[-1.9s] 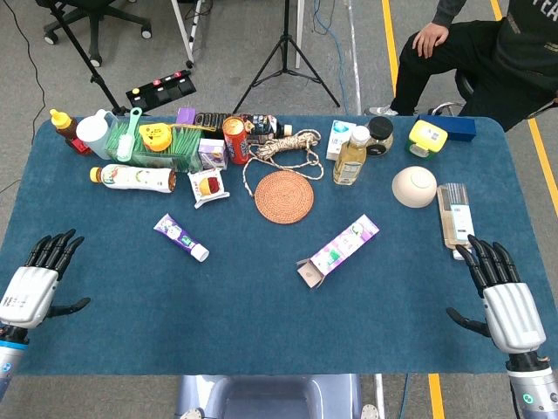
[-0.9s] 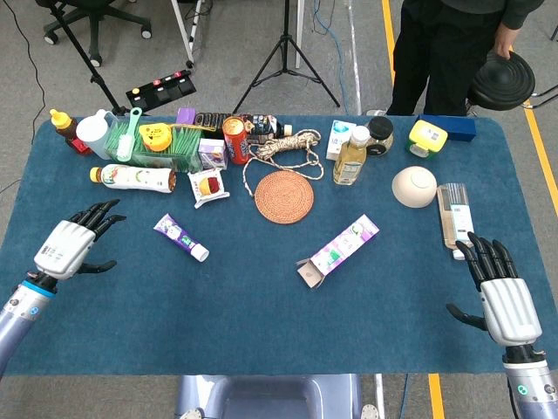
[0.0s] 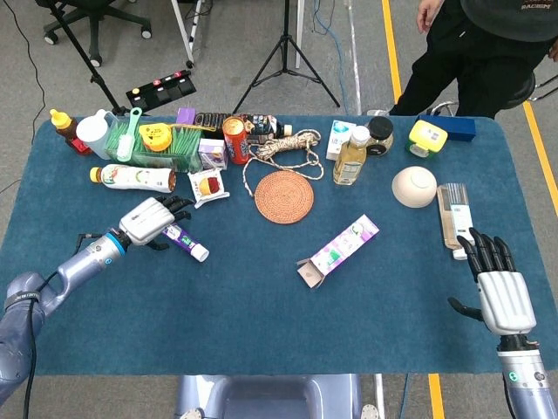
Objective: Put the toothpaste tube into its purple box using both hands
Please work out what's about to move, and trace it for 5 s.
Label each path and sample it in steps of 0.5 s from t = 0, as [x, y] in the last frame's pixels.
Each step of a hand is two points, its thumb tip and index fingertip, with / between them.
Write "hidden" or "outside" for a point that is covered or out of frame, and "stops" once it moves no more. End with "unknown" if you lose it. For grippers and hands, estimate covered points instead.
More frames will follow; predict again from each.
purple toothpaste tube: [181, 237] [181, 237] [182, 237] [182, 239] [184, 240] [184, 238] [183, 235] [177, 233] [166, 226] [164, 227] [161, 229]
left robot hand: [168, 246]/[191, 216] [172, 245]/[189, 221] [172, 244]/[186, 224] [172, 245]/[184, 227] [174, 245]/[183, 229] [174, 244]/[179, 229] [174, 242]/[175, 227] [170, 241]/[167, 226] [159, 235]/[155, 219] stops
right robot hand: [448, 299]/[458, 236] [448, 299]/[458, 236] [448, 299]/[458, 236] [447, 299]/[458, 236] [447, 300]/[456, 237] [444, 302]/[453, 239] [443, 301]/[445, 238] [420, 281]/[400, 227] [390, 272]/[359, 226] [360, 261]/[332, 228] [347, 255]/[324, 229]

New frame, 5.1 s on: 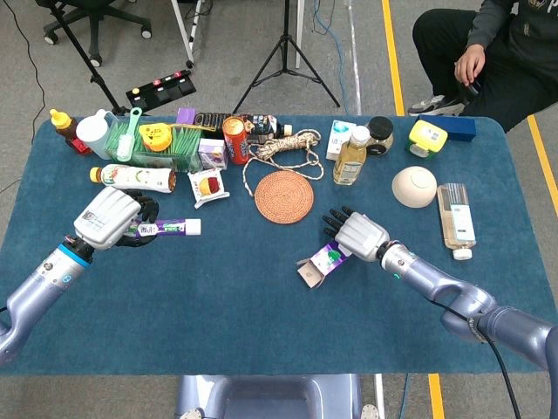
purple toothpaste tube: [160, 229] [157, 229] [172, 240] [194, 243] [217, 242] [231, 244] [231, 248] [234, 249] [241, 250] [243, 250] [251, 249]
purple toothpaste box: [340, 250] [341, 255] [337, 243] [335, 234] [319, 249] [309, 256] [307, 252] [303, 254] [297, 256] [294, 255] [292, 253]
left robot hand: [155, 237]/[150, 221] [152, 237]/[147, 222] [166, 248]/[162, 232] [187, 250]/[184, 234] [210, 249]/[208, 233] [223, 252]/[222, 235] [224, 255]/[223, 239] [226, 256]/[226, 240] [233, 257]/[234, 241] [235, 257]/[239, 239] [240, 257]/[264, 220]
right robot hand: [346, 255]/[324, 230] [355, 256]/[336, 233] [355, 252]/[342, 226] [355, 248]/[346, 219] [342, 264]/[333, 234] [332, 271]/[323, 240] [329, 269]/[321, 237] [325, 271]/[318, 240] [318, 272]/[313, 242] [313, 274]/[309, 242] [307, 272]/[306, 240]

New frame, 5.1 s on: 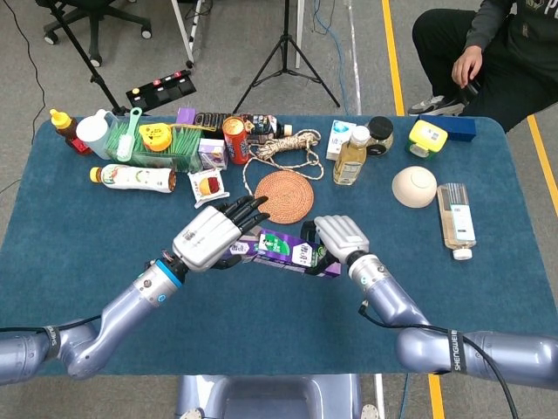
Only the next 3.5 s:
purple toothpaste tube: [253, 249] [258, 226] [276, 210] [291, 207] hidden hidden hidden hidden
purple toothpaste box: [291, 252] [296, 240] [300, 220] [307, 218] [319, 237] [326, 244] [333, 248] [333, 248]
left robot hand: [241, 257]/[269, 216] [194, 240]/[214, 179] [139, 234]/[142, 166] [112, 241]/[107, 175] [111, 248]/[107, 183] [108, 250]/[104, 186] [94, 265]/[85, 201] [75, 285]/[58, 220]
right robot hand: [306, 271]/[305, 239] [310, 260]/[313, 229] [313, 244]/[318, 213] [322, 241]/[325, 210] [337, 252]/[333, 223] [346, 258]/[336, 225] [364, 264]/[348, 219] [379, 264]/[366, 213]

